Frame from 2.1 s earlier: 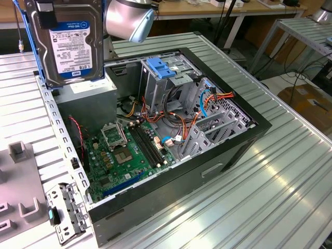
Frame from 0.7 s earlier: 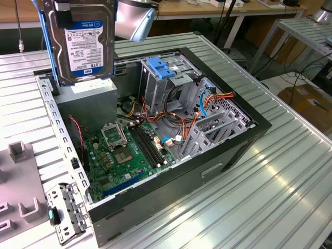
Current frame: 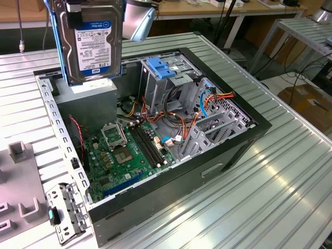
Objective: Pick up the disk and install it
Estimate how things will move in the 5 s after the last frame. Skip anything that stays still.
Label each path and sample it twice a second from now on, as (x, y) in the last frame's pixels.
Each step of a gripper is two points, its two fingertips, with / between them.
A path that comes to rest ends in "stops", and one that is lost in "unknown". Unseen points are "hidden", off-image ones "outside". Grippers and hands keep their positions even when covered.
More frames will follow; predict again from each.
hard disk in blue caddy: (91, 40) (101, 40) (109, 39) (114, 39) (114, 39) (115, 41) (118, 44) (120, 47) (123, 50) (125, 53) (128, 56)
gripper: (73, 20)/(78, 28) (83, 21)/(88, 28) (95, 20)/(101, 28) (97, 20)/(103, 28) (98, 20)/(103, 28) (98, 20)/(104, 28) (101, 24)/(107, 31) (104, 28)/(111, 36) (107, 31)/(113, 40) (109, 34)/(116, 43) (112, 38)/(119, 47)

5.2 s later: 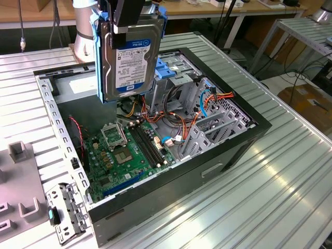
hard disk in blue caddy: (129, 57) (135, 64) (140, 70) (144, 71) (147, 73) (152, 73) (157, 72) (161, 71) (163, 71) stops
gripper: (113, 40)/(121, 49) (117, 44)/(124, 54) (123, 52)/(131, 62) (125, 55)/(134, 66) (129, 56)/(138, 66) (135, 55)/(143, 65) (142, 54)/(151, 63) (145, 53)/(154, 63) stops

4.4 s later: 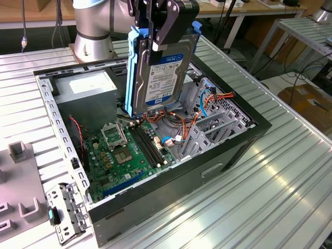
hard disk in blue caddy: (163, 71) (164, 71) (166, 71) (169, 70) (174, 73) (180, 75) (186, 78) (192, 80) (200, 79) (207, 78) (213, 77)
gripper: (146, 53)/(155, 63) (147, 53)/(156, 62) (150, 52)/(159, 62) (152, 52)/(161, 61) (157, 57)/(166, 66) (165, 62)/(174, 72) (173, 63)/(183, 73) (181, 62)/(191, 72) (188, 61)/(198, 71) (199, 60)/(209, 69) (203, 59)/(213, 68)

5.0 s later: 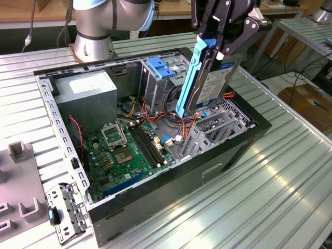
hard disk in blue caddy: (213, 77) (213, 77) (214, 78) (216, 79) (218, 80) (221, 81) (224, 83) (227, 85) (229, 87) (232, 88) (232, 91)
gripper: (203, 59)/(213, 68) (203, 59)/(213, 68) (204, 60)/(215, 69) (207, 62)/(217, 72) (209, 63)/(219, 72) (212, 63)/(222, 72) (216, 66)/(226, 75) (223, 67)/(234, 75) (225, 70)/(236, 78) (226, 72)/(236, 80) (225, 75)/(235, 84)

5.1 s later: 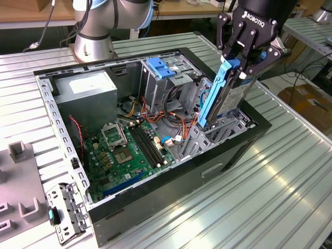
hard disk in blue caddy: (231, 91) (231, 92) (230, 93) (229, 94) (229, 95) (229, 96) (228, 98) (227, 99) (226, 101) (226, 102) (224, 105)
gripper: (225, 76)/(235, 84) (224, 77)/(234, 85) (224, 77)/(233, 86) (223, 79)/(233, 88) (223, 80)/(233, 89) (223, 81)/(232, 90) (222, 83)/(231, 91) (221, 84)/(231, 92) (221, 85)/(230, 94) (219, 88)/(228, 96) (218, 90)/(227, 99)

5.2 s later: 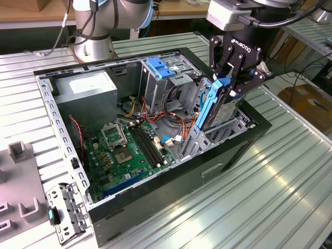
hard disk in blue caddy: (224, 106) (223, 109) (221, 111) (220, 114) (219, 116) (218, 118) (218, 118) (218, 118) (217, 119) stops
gripper: (217, 92)/(226, 100) (216, 94)/(225, 103) (215, 97)/(223, 105) (213, 100)/(221, 108) (211, 103)/(219, 112) (211, 105)/(219, 113) (211, 105)/(219, 113) (211, 105)/(219, 113) (210, 106)/(218, 114) stops

